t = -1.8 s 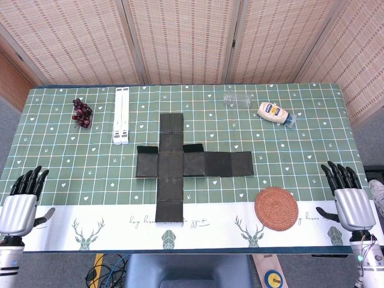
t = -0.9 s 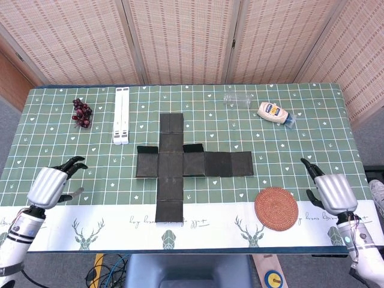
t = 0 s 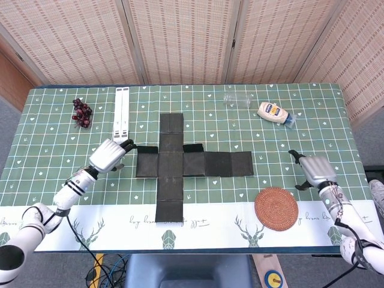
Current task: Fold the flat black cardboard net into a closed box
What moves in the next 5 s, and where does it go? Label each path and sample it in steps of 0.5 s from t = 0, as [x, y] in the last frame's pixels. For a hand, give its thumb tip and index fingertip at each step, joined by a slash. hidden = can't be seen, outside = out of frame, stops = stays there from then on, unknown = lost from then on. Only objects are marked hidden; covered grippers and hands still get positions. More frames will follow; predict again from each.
left robot hand: [123, 166]/[136, 147] [134, 167]/[147, 149] [136, 168]/[148, 148] [137, 169]/[149, 148] [138, 169]/[150, 148] [139, 169]/[151, 148] [141, 169]/[153, 148] [143, 169]/[157, 147] [149, 169]/[162, 145] [153, 170]/[168, 144] [157, 172]/[173, 144]
right robot hand: [296, 187]/[289, 151] [287, 182]/[283, 149] [280, 184]/[275, 151] [272, 185]/[267, 153] [260, 183]/[257, 152] [253, 180]/[252, 150] [245, 180]/[246, 150] [238, 179]/[238, 148] [230, 178]/[229, 146] [222, 179]/[223, 148] [214, 181]/[214, 149]

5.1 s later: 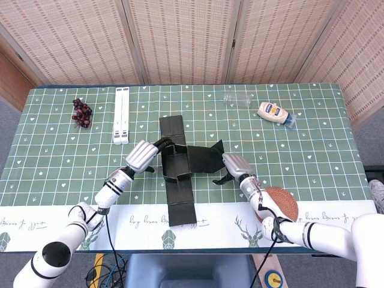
black cardboard box net: [184, 166] [184, 167] [182, 168] [180, 170] [174, 170] [175, 169] [177, 169] stops
left robot hand: [158, 172]/[173, 144] [160, 172]/[175, 144] [159, 172]/[175, 143] [158, 172]/[175, 143] [151, 169]/[164, 140] [140, 167]/[150, 134] [127, 159]/[132, 126] [114, 158]/[115, 124] [111, 165]/[112, 131] [107, 170]/[109, 136] [105, 172]/[106, 137]
right robot hand: [213, 181]/[212, 149] [205, 186]/[202, 154] [199, 189]/[195, 156] [194, 191]/[191, 158] [206, 191]/[202, 158] [221, 190]/[219, 153] [244, 183]/[238, 147] [256, 177]/[250, 138] [245, 180]/[236, 143] [226, 184]/[216, 148] [213, 183]/[206, 148]

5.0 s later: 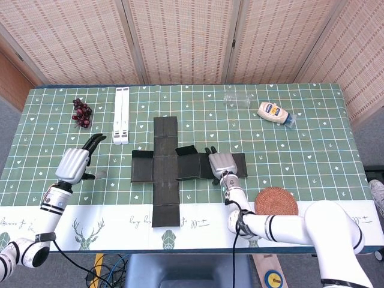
black cardboard box net: [178, 169] [178, 169] [178, 171] [178, 176] [179, 180] [180, 180] [179, 181] [180, 183] [181, 185] stops
left robot hand: [105, 172]/[106, 137] [103, 172]/[104, 136] [102, 171]/[103, 135] [101, 174]/[106, 144] [110, 181]/[124, 152] [125, 185]/[140, 156] [132, 188]/[147, 157] [141, 194]/[152, 156] [149, 199]/[158, 158] [157, 204]/[164, 165] [162, 208]/[167, 172]
right robot hand: [213, 183]/[206, 148] [209, 182]/[202, 149] [208, 182]/[199, 150] [208, 183]/[196, 153] [210, 185]/[196, 156] [211, 185]/[197, 156] [209, 187]/[196, 157] [205, 185]/[189, 158] [199, 185]/[182, 159] [193, 186]/[176, 164] [189, 189]/[170, 168]

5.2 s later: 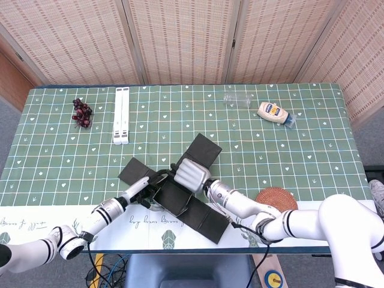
black cardboard box net: [178, 187] [176, 186] [176, 186] [176, 185] [176, 181] [172, 180] [162, 169] [150, 151] [143, 135] [149, 135] [157, 147]
left robot hand: [164, 209]/[167, 175] [165, 211]/[166, 178] [166, 212]/[165, 180] [165, 209]/[164, 178] [161, 203]/[160, 173] [157, 198]/[153, 170] [147, 187]/[140, 161] [132, 171]/[123, 147] [123, 155]/[112, 132] [129, 157]/[117, 133] [142, 172]/[132, 145]
right robot hand: [187, 190]/[168, 170] [184, 191]/[164, 172] [183, 191]/[160, 172] [183, 191]/[157, 169] [185, 191]/[156, 165] [190, 189]/[160, 161] [206, 184]/[184, 151] [228, 180]/[216, 143] [234, 183]/[228, 154] [210, 192]/[206, 167] [192, 192]/[189, 167]

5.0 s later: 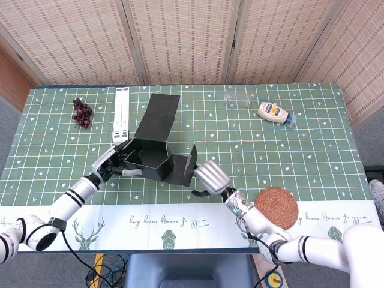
black cardboard box net: [157, 147] [158, 152] [158, 156] [159, 159] [159, 160] [158, 160] [157, 162] [155, 168] [154, 172] stops
left robot hand: [142, 172]/[132, 145] [147, 182]/[140, 152] [149, 187]/[143, 156] [152, 190]/[147, 160] [153, 192]/[147, 161] [152, 191]/[146, 161] [152, 190]/[146, 162] [152, 193]/[150, 165] [151, 199]/[150, 170] [150, 202]/[150, 172] [149, 203]/[149, 172]
right robot hand: [192, 192]/[189, 167] [193, 193]/[183, 169] [191, 193]/[177, 171] [182, 192]/[172, 175] [177, 192]/[168, 177] [178, 190]/[166, 172] [179, 189]/[160, 166] [176, 190]/[155, 170] [169, 195]/[150, 178] [167, 199]/[151, 185] [166, 201]/[152, 188]

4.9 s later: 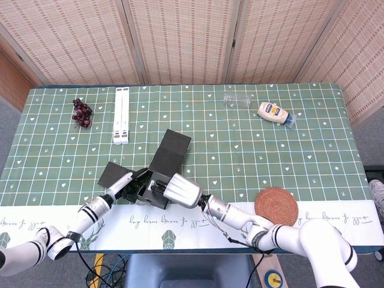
black cardboard box net: [154, 173] [154, 173] [157, 173] [161, 173] [162, 172] [162, 171] [159, 170] [153, 169] stops
left robot hand: [149, 203]/[149, 172] [149, 203]/[149, 172] [149, 203]/[150, 170] [149, 203]/[151, 170] [148, 202]/[152, 168] [143, 197]/[146, 160] [139, 198]/[142, 161] [137, 198]/[139, 161] [138, 200]/[140, 162] [135, 201]/[137, 162] [131, 200]/[133, 160]
right robot hand: [166, 200]/[151, 188] [167, 201]/[154, 188] [168, 206]/[158, 194] [167, 207]/[159, 194] [181, 201]/[164, 187] [210, 193]/[188, 174] [203, 187]/[185, 166] [193, 184]/[178, 159] [190, 196]/[180, 160] [181, 198]/[179, 162] [173, 197]/[173, 160]

